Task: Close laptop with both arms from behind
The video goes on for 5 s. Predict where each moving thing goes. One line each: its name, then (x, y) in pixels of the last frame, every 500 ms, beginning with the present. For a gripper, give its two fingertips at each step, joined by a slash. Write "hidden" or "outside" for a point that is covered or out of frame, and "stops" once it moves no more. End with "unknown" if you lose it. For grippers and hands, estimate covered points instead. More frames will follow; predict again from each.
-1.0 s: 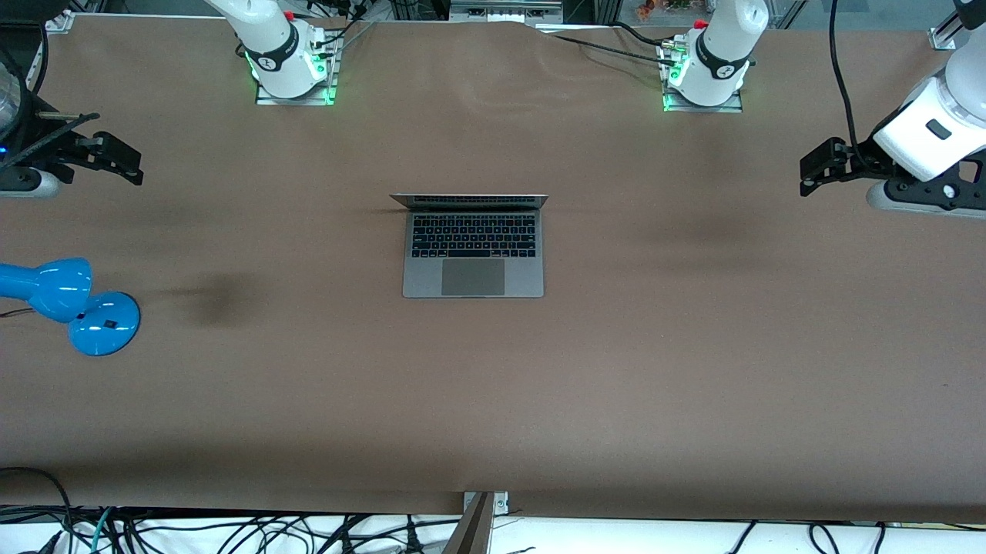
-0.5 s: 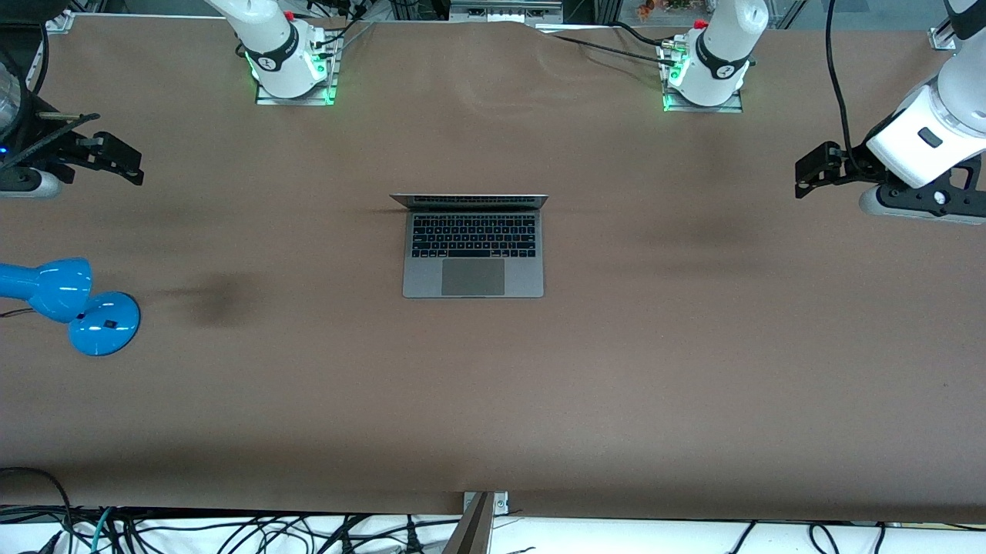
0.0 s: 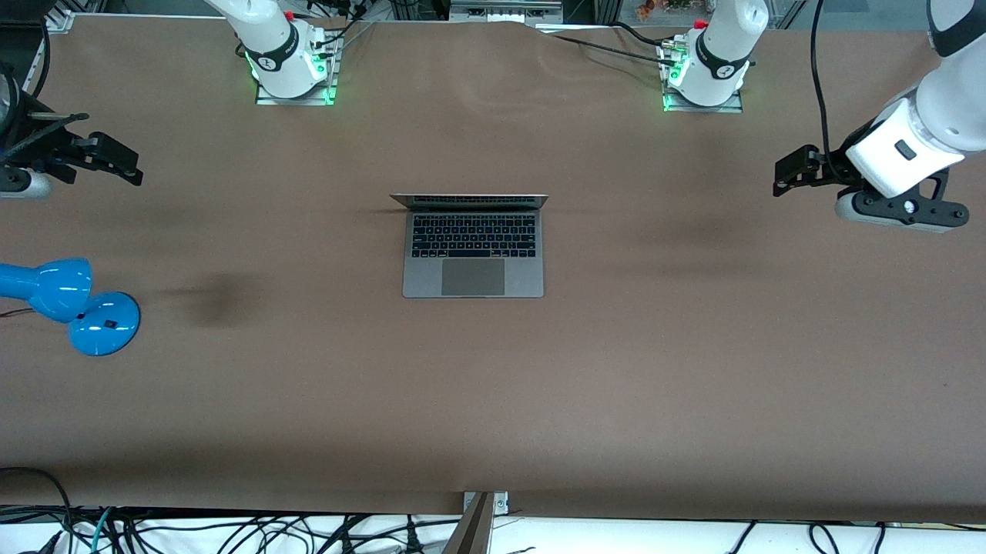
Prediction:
robot's left gripper: (777, 191)/(837, 199) (742, 188)/(799, 194) (693, 182)/(748, 185) (614, 168)/(668, 167) (561, 149)/(612, 146) (526, 134)/(572, 130) (525, 129)/(542, 127) (525, 142)/(525, 142) (524, 161)/(524, 161) (523, 183)/(524, 183) (523, 198)/(524, 198)
robot's right gripper: (76, 178)/(137, 180) (76, 178)/(138, 180) (76, 178)/(138, 180) (76, 178)/(138, 180) (106, 185)/(165, 185) (223, 181)/(273, 174) (321, 152)/(343, 151) (381, 149)/(381, 149) (405, 168)/(405, 168) (412, 194)/(412, 194) (411, 224)/(411, 223)

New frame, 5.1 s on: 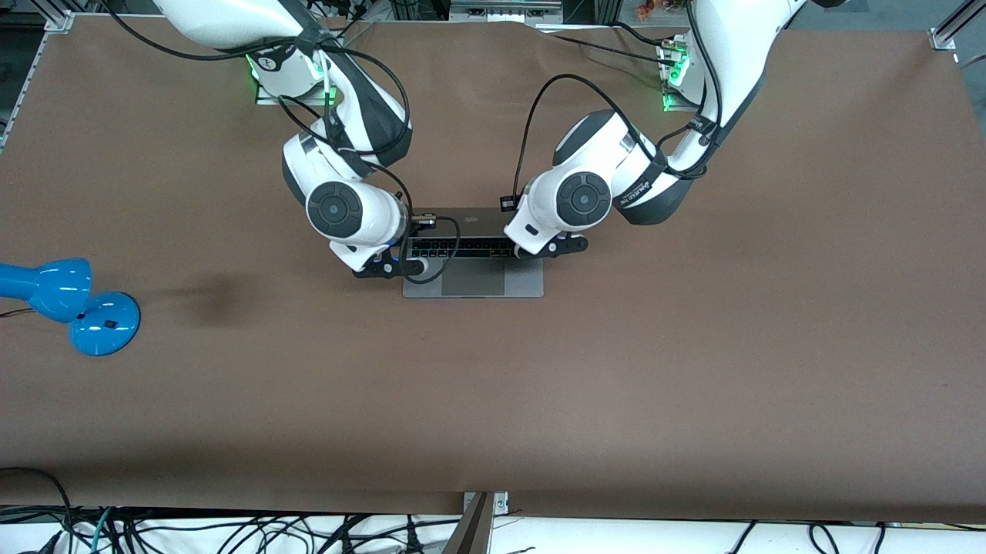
robot's left gripper: (523, 200)/(523, 200) (526, 223)/(526, 223) (527, 244)/(527, 244) (529, 263)/(530, 263) (529, 271)/(530, 270) (529, 271)/(530, 271) (528, 273)/(553, 267) (545, 247)/(592, 241) (601, 211)/(652, 208) (698, 196)/(751, 195) (787, 194)/(842, 195)
robot's right gripper: (412, 227)/(412, 227) (411, 248)/(412, 248) (410, 264)/(410, 264) (409, 274)/(409, 274) (411, 280)/(411, 280) (409, 286)/(415, 286) (372, 285)/(411, 286) (280, 290)/(327, 298) (180, 299)/(232, 301) (86, 221)/(146, 228) (74, 162)/(134, 171)

